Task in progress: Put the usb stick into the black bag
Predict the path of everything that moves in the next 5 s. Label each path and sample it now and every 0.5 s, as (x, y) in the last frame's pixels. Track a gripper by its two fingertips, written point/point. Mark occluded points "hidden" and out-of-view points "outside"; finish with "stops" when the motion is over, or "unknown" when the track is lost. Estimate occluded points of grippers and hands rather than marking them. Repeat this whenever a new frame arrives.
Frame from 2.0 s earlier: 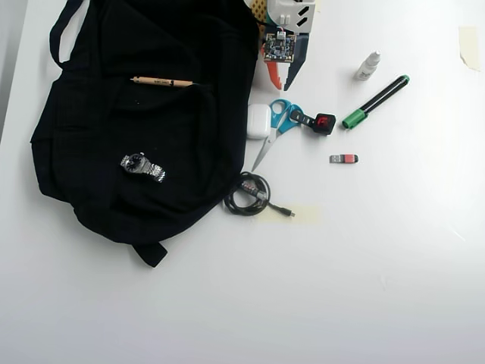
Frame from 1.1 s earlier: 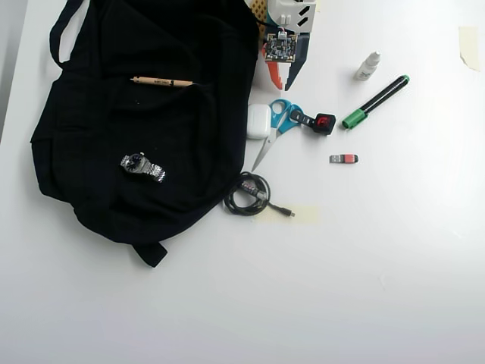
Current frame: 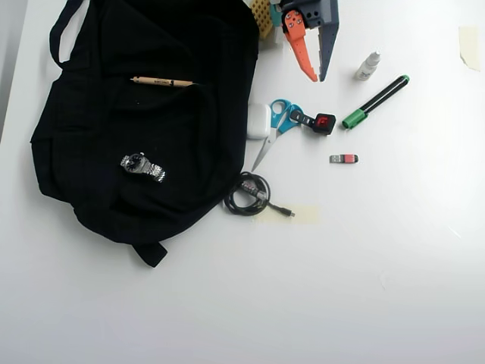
orange and grey gripper: (315, 81)/(322, 81) (334, 85)/(340, 86) (354, 99)/(358, 103) (345, 115)/(349, 119) (344, 123)/(349, 126) (344, 130)/(348, 133) (345, 136)/(350, 139) (348, 141)/(353, 144) (359, 142)/(362, 143) (370, 144)/(372, 141) (378, 146)/(379, 140)

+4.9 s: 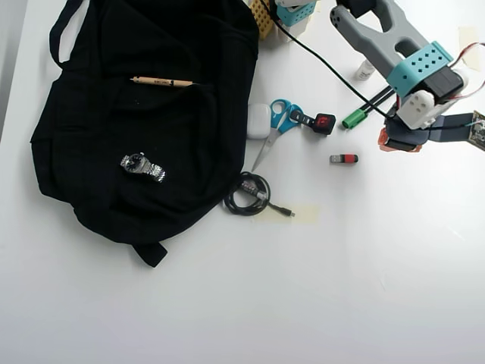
orange and grey gripper: (380, 145)/(380, 140) (367, 152)/(368, 147) (360, 157)/(360, 152) (360, 158)/(360, 153) (361, 174)/(359, 153) (362, 192)/(358, 152) (359, 187)/(357, 150) (354, 189)/(352, 152) (349, 192)/(347, 153) (344, 185)/(344, 154) (344, 170)/(344, 155)

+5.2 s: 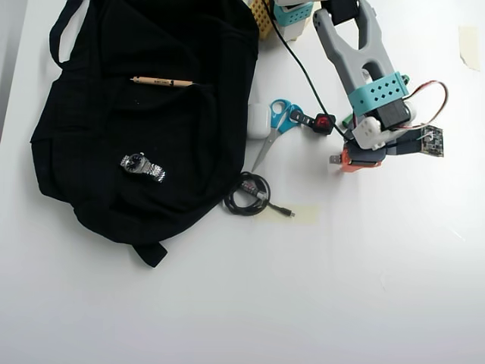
red and silver usb stick: (344, 159) (345, 156) (345, 155) (352, 145) (367, 131) (341, 119) (249, 110) (198, 100) (163, 100) (158, 125) (158, 125)
orange and grey gripper: (345, 164)/(345, 155) (346, 161)/(346, 152) (346, 160)/(346, 152) (353, 150)/(354, 141) (363, 136)/(371, 132) (334, 124)/(347, 125) (246, 115)/(256, 118) (194, 102)/(200, 106) (182, 93)/(186, 96) (263, 98)/(269, 101) (278, 97)/(284, 99)

